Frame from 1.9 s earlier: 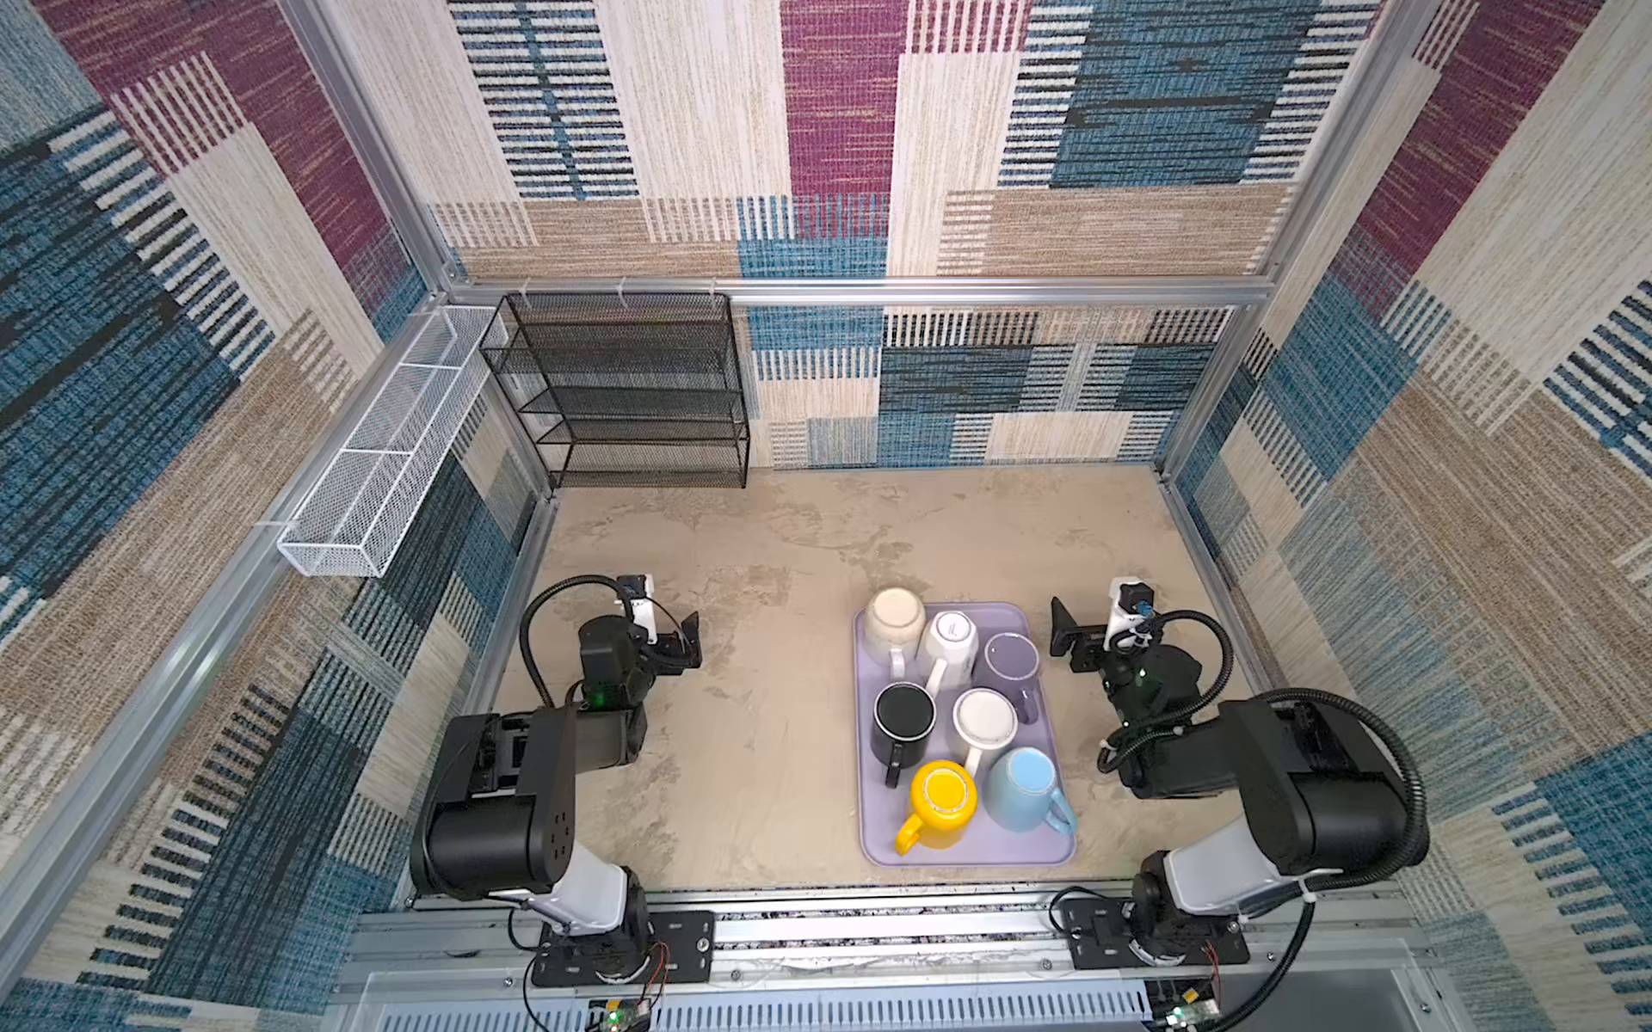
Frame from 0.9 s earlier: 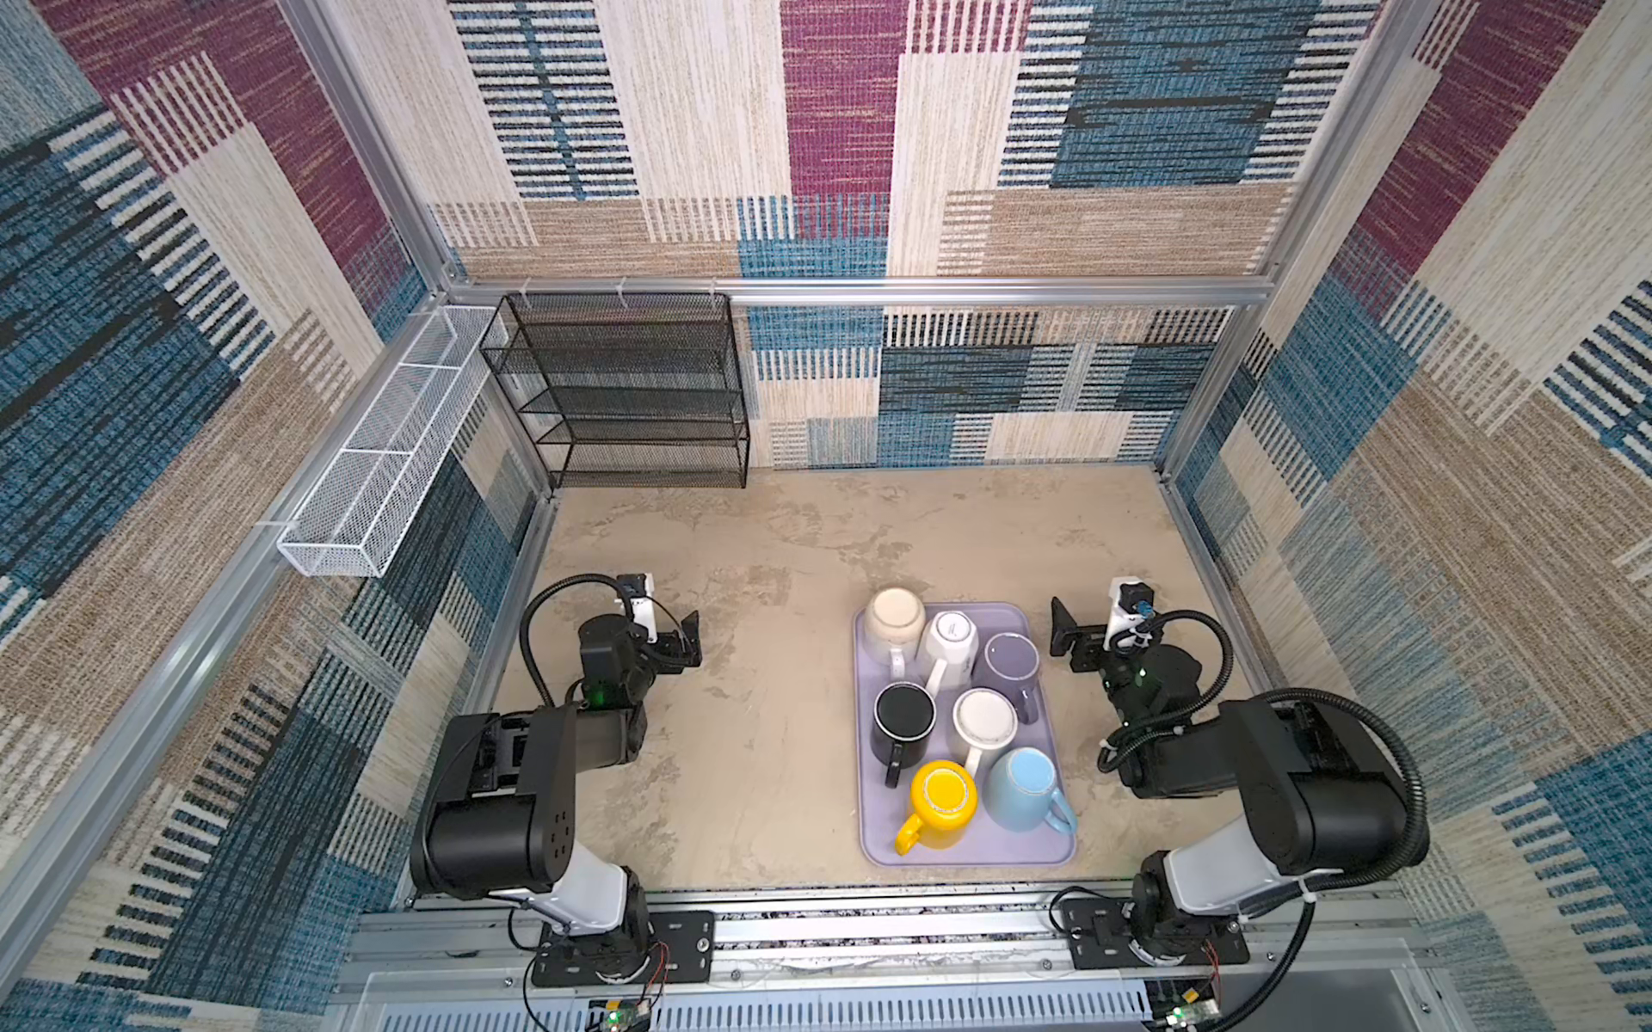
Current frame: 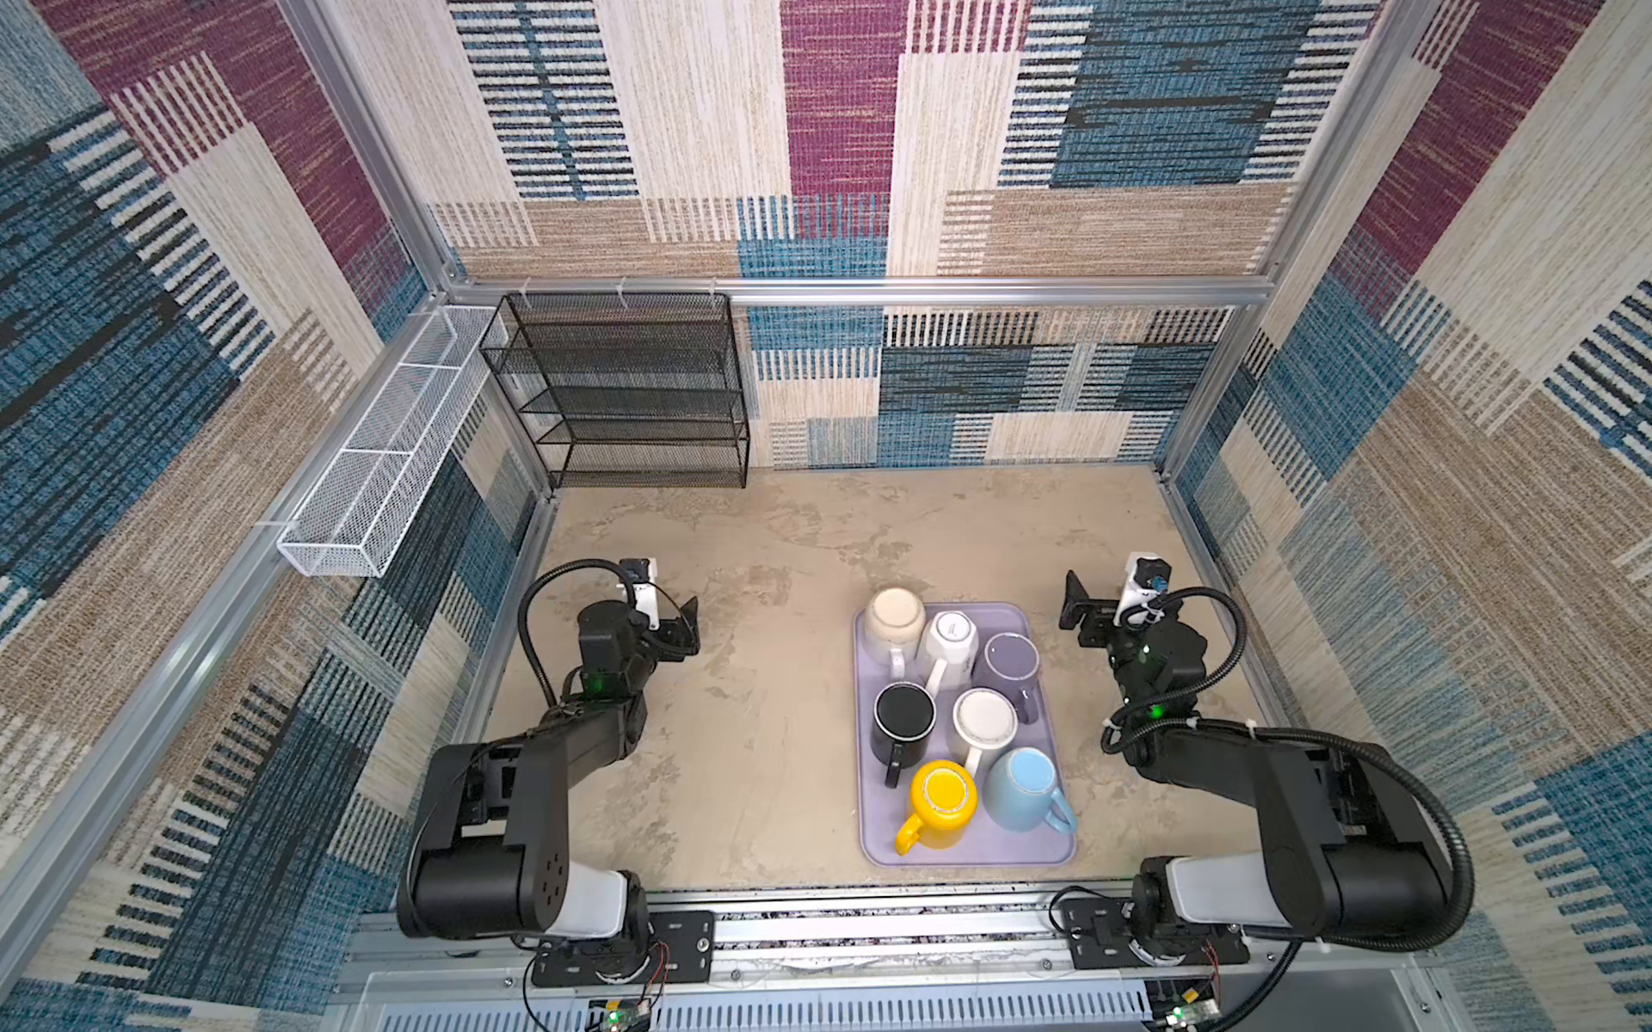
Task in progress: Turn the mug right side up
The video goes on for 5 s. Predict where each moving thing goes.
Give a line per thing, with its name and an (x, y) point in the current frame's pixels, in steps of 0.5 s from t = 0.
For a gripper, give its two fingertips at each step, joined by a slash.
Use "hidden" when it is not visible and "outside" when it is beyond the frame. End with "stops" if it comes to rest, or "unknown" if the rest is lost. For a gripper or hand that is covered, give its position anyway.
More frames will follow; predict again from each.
robot's left gripper: (642, 600)/(696, 602) (700, 540)/(758, 550) (766, 618)/(819, 630) (816, 708)/(869, 726) (855, 733)/(896, 750) (874, 745)/(910, 761) (886, 748)/(905, 756) (879, 743)/(895, 751) stops
robot's right gripper: (1072, 574)/(1139, 577) (1080, 538)/(1149, 547) (1047, 631)/(1105, 646) (1042, 646)/(1099, 661) stops

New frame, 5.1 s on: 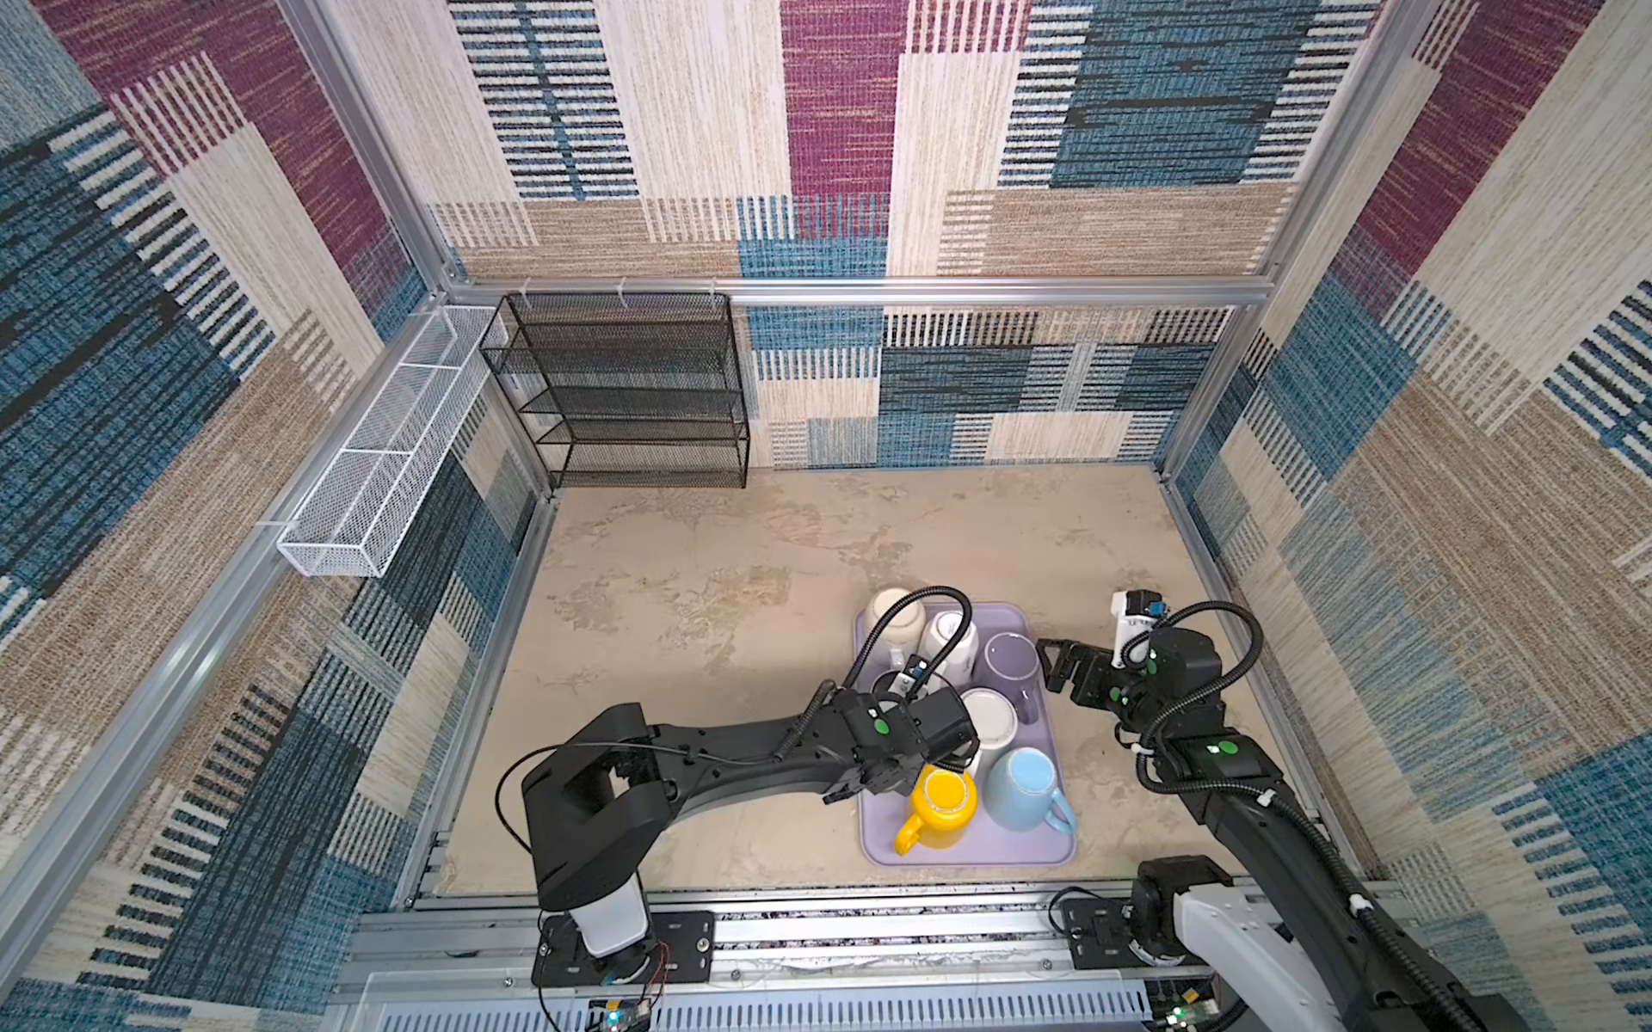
black mug: (901, 715) (891, 709) (880, 686) (891, 625) (893, 578) (891, 582) (893, 588) stops
robot's left gripper: (877, 740)/(887, 744) (865, 737)/(875, 742) (849, 714)/(857, 719) (869, 656)/(877, 660) (871, 612)/(876, 616) (871, 622)/(875, 628) (872, 629)/(875, 635) (872, 627)/(875, 634) (876, 624)/(879, 631) (880, 624)/(882, 631) (882, 626)/(889, 645)
robot's right gripper: (1038, 644)/(1095, 657) (1042, 642)/(1098, 654) (1037, 637)/(1089, 637) (1009, 636)/(1040, 614) (946, 665)/(960, 630) (908, 651)/(915, 615) (884, 643)/(886, 615) (888, 636)/(889, 623) (888, 631)/(888, 622) stops

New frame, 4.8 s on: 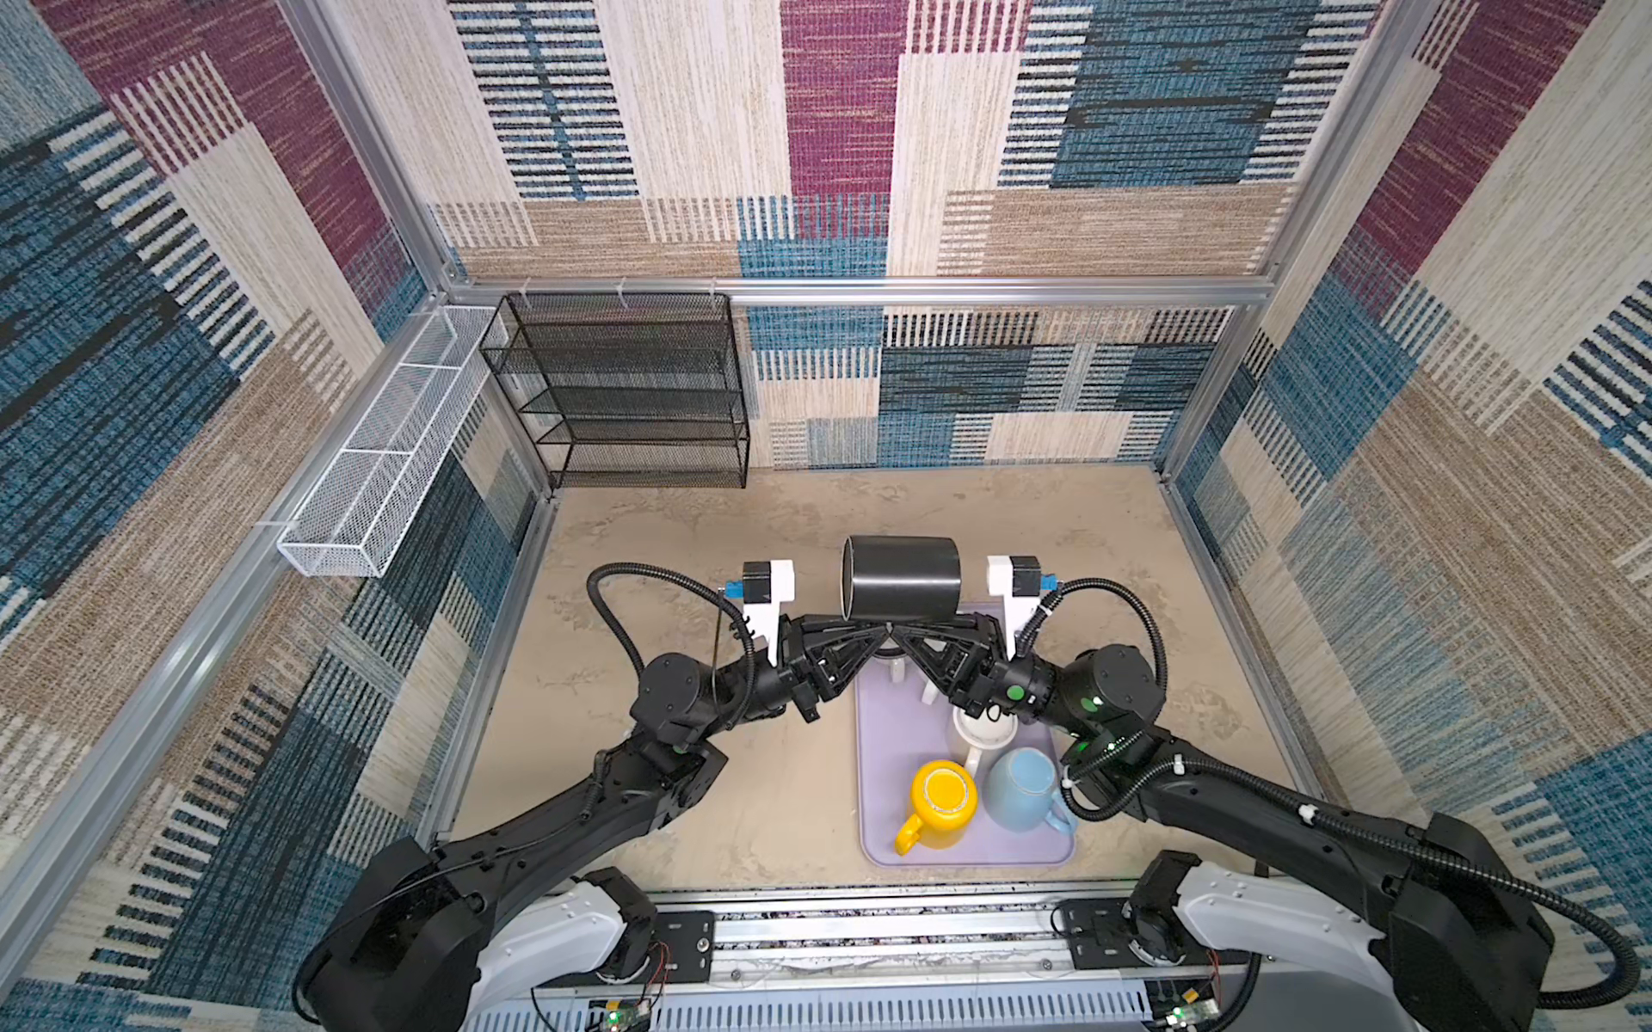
black mug: (901, 580) (909, 582) (918, 582) (934, 571) (976, 542) (1019, 512) (1055, 494) (1077, 494) (1076, 506) stops
robot's left gripper: (883, 623)/(885, 631) (880, 626)/(890, 653) (868, 637)/(884, 662) (857, 646)/(877, 668) (852, 650)/(872, 673) (847, 650)/(868, 672) (840, 652)/(861, 674) (830, 649)/(853, 672) (818, 649)/(843, 672) stops
robot's right gripper: (894, 628)/(894, 621) (908, 627)/(908, 621) (917, 629)/(921, 625) (936, 612)/(944, 610) (977, 583)/(987, 583) (1020, 545)/(1031, 545) (1058, 511)/(1070, 511) (1084, 507)/(1095, 507) (1084, 527)/(1095, 526) stops

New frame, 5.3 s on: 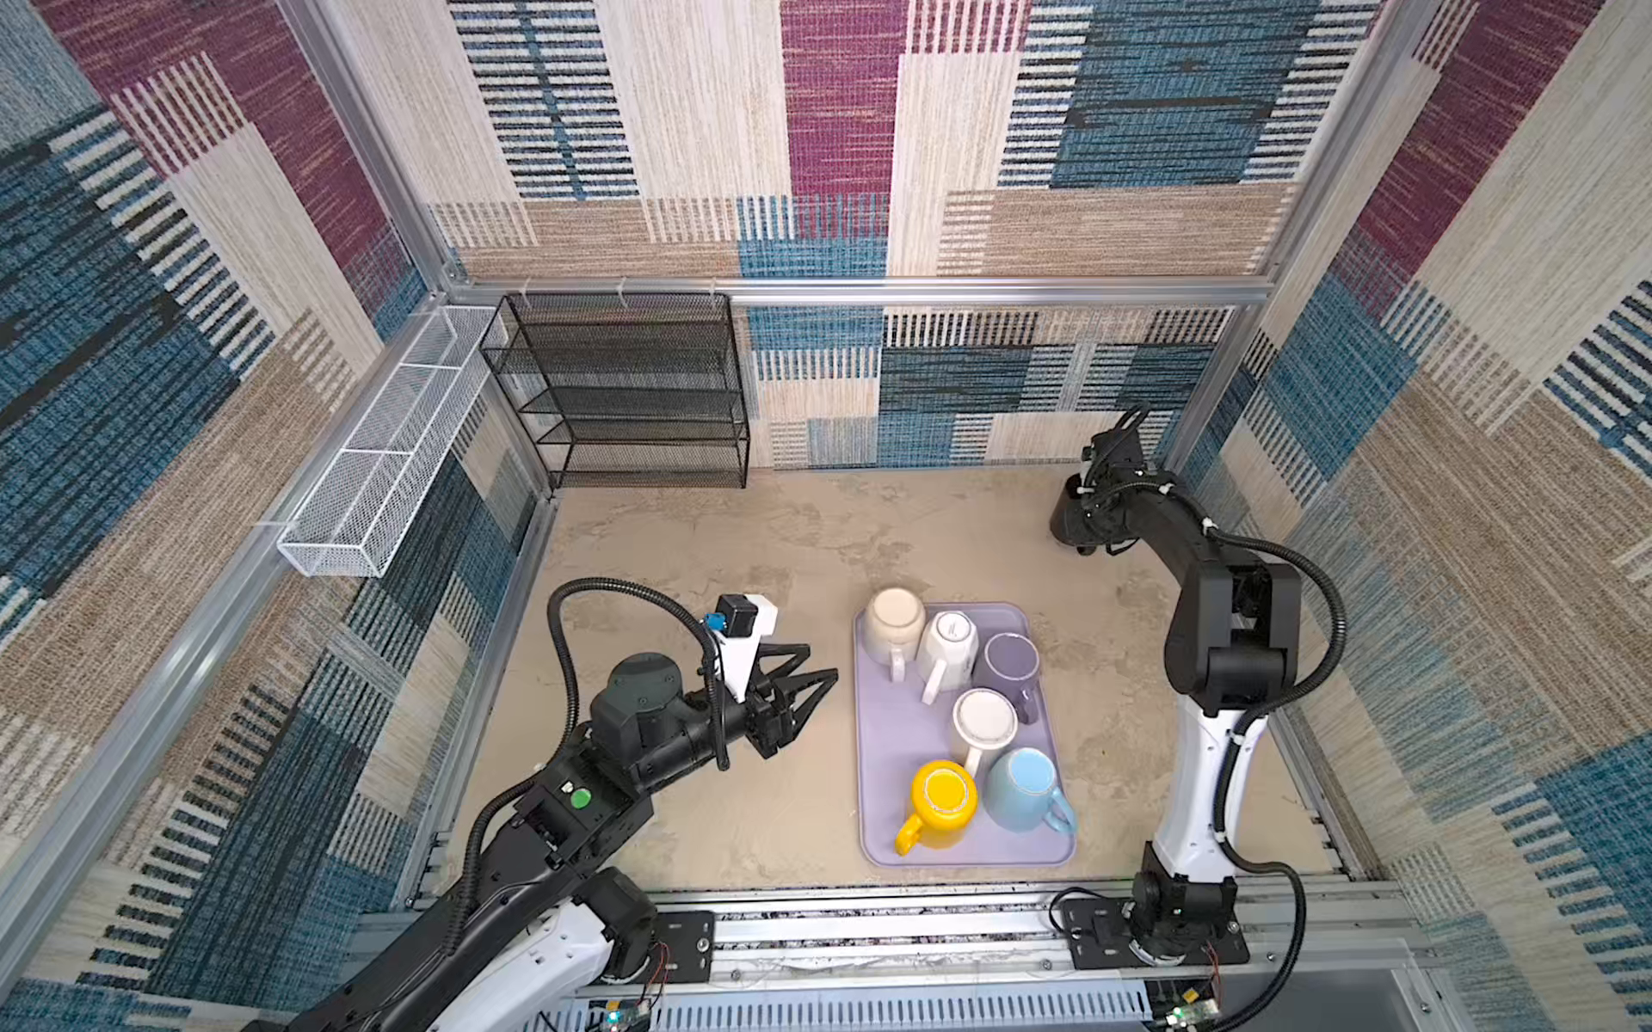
robot's left gripper: (811, 651)/(836, 674) (811, 651)/(836, 673) (811, 651)/(836, 673) (814, 652)/(840, 674) (822, 651)/(851, 674) (836, 660)/(865, 680) (858, 663)/(893, 675) (865, 660)/(903, 668) (877, 660)/(913, 668) (881, 657)/(914, 665) (865, 662)/(897, 670)
robot's right gripper: (1087, 530)/(1097, 530) (1085, 532)/(1096, 531) (1087, 533)/(1097, 533) (1080, 535)/(1100, 533) (1081, 517)/(1122, 514) (1047, 528)/(1091, 528) (1005, 590)/(1047, 588) (1003, 613)/(1045, 612) stops

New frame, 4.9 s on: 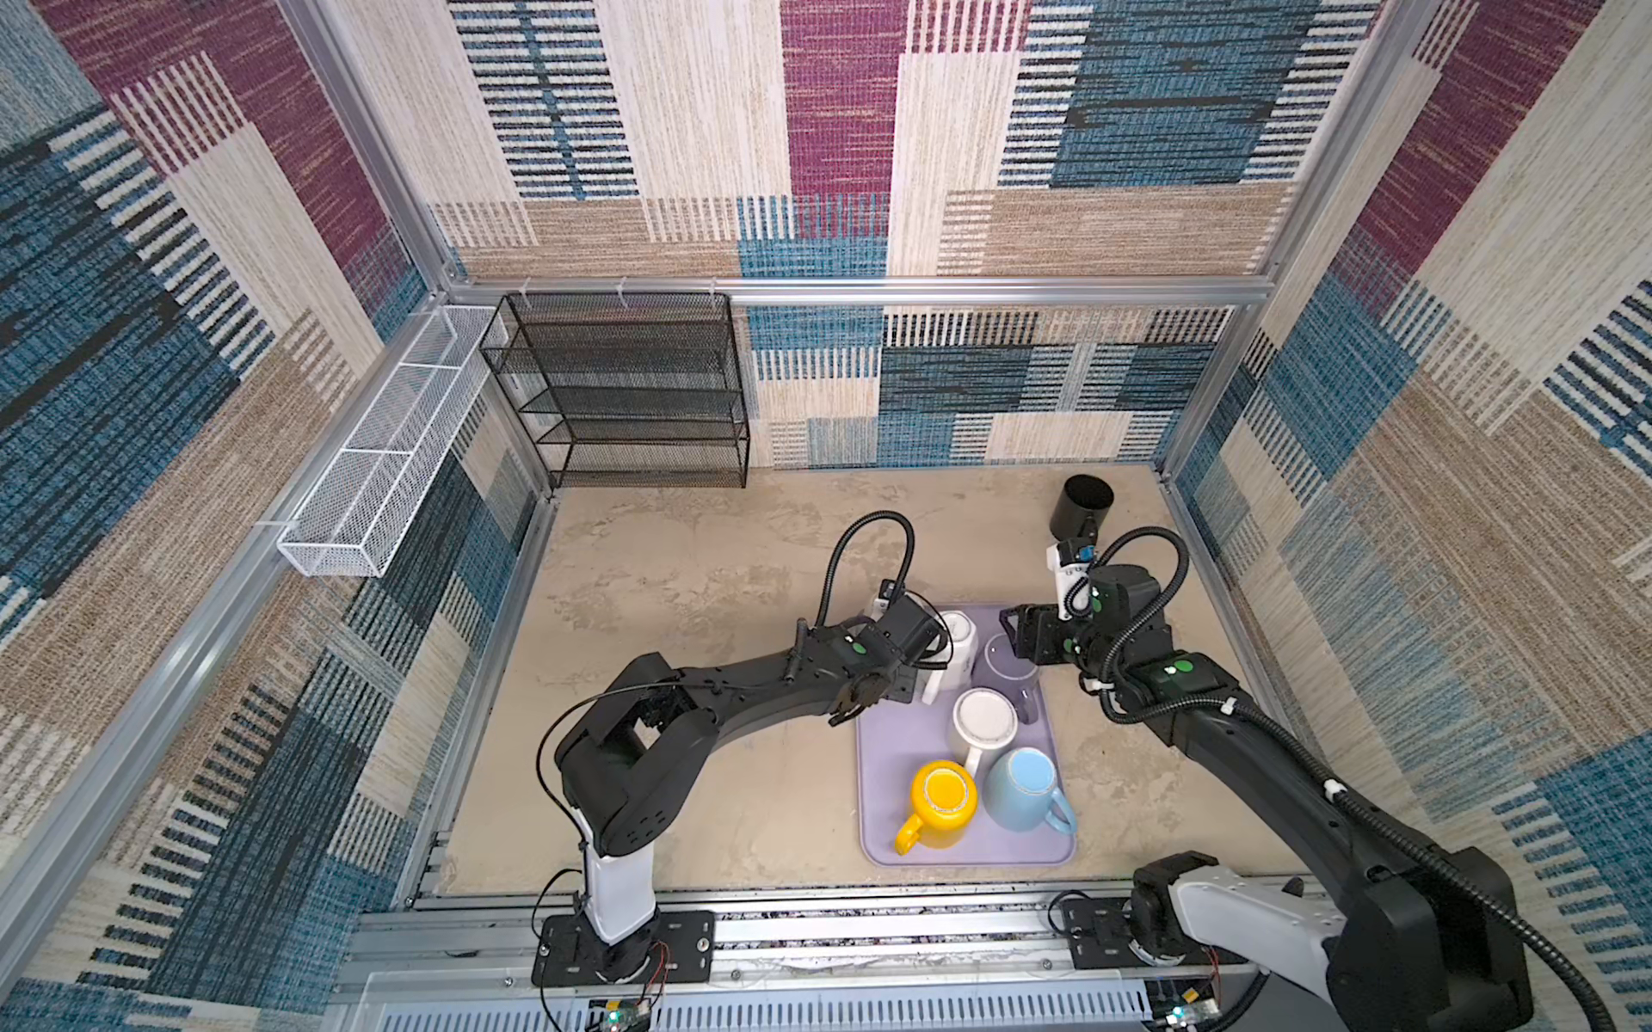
robot's left gripper: (868, 661)/(901, 669) (860, 662)/(892, 669) (869, 659)/(900, 666) (873, 659)/(899, 665) (876, 659)/(897, 664) (878, 660)/(895, 664) (879, 661)/(892, 664) (877, 662)/(886, 664) (870, 669)/(879, 671) (864, 674)/(873, 676) (858, 677)/(867, 678)

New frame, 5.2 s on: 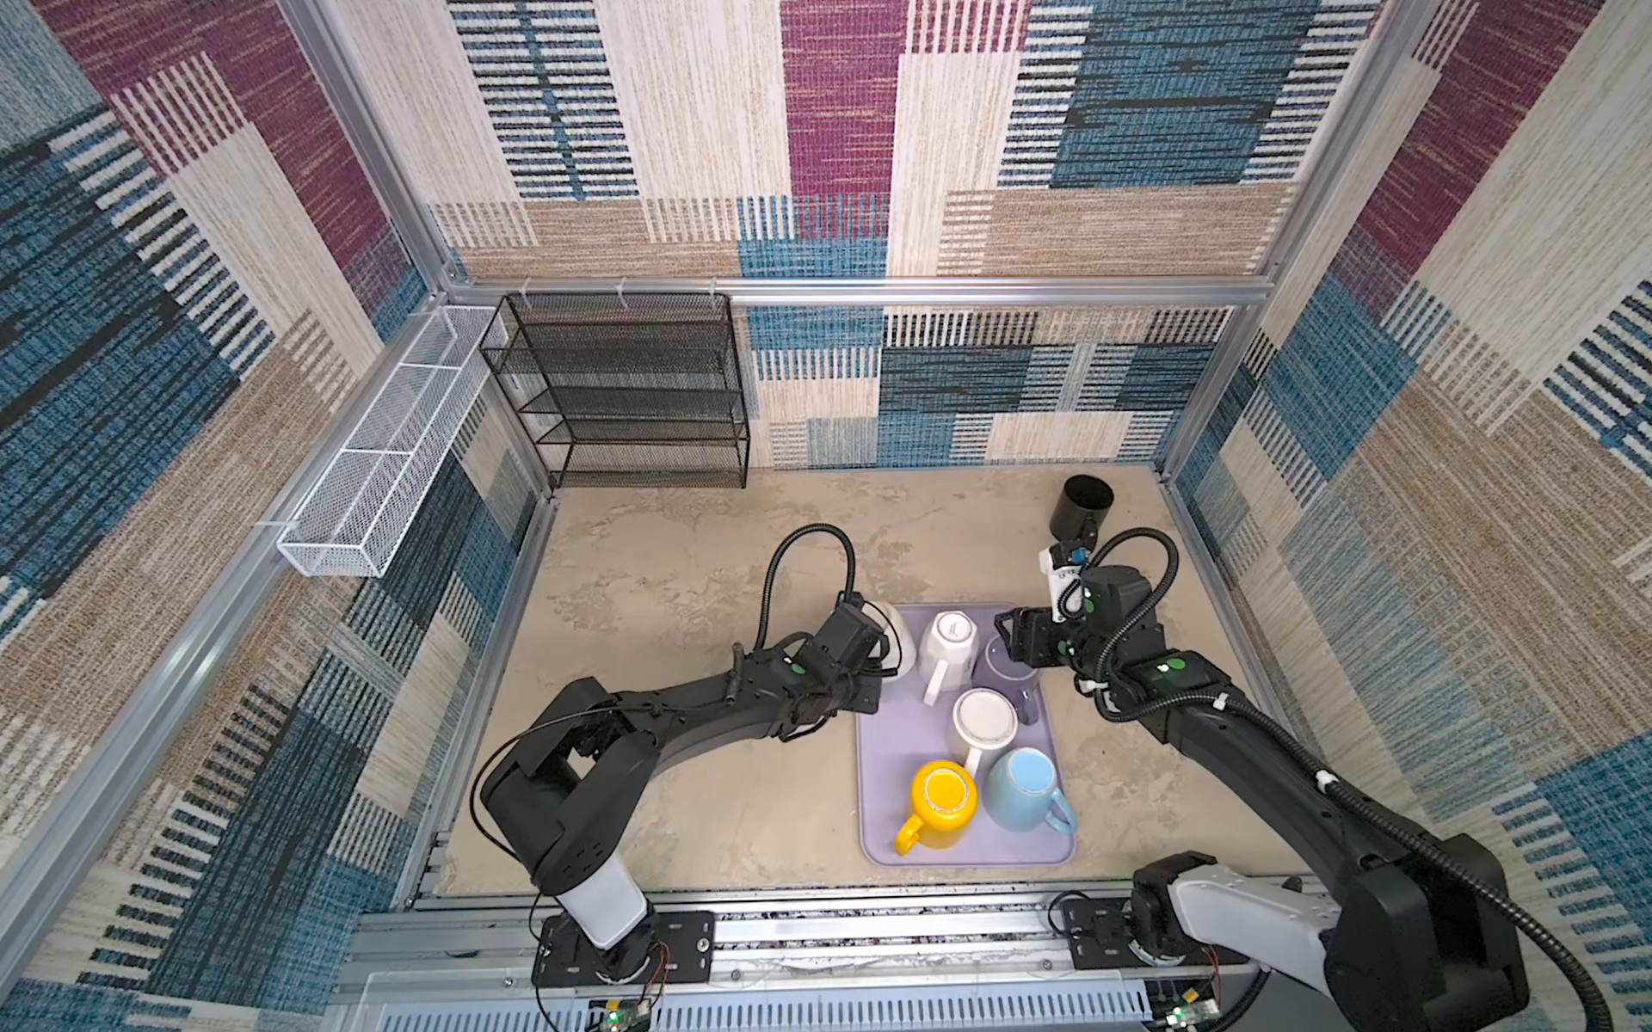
cream mug: (880, 637) (859, 637) (858, 636) (864, 630) (870, 617) (880, 596) (887, 582) (893, 569) (892, 561) stops
robot's left gripper: (856, 677)/(866, 678) (839, 677)/(848, 678) (840, 679)/(849, 680) (845, 667)/(854, 668) (849, 654)/(858, 654) (862, 634)/(871, 634) (877, 622)/(885, 622) (880, 614)/(886, 614) stops
robot's right gripper: (996, 620)/(1038, 619) (995, 621)/(1037, 619) (995, 621)/(1037, 619) (991, 623)/(1031, 620) (965, 629)/(994, 624) (946, 641)/(964, 634) (923, 647)/(935, 638) (908, 648)/(917, 639) (904, 641)/(909, 633) (905, 635)/(908, 627) (894, 627)/(896, 620)

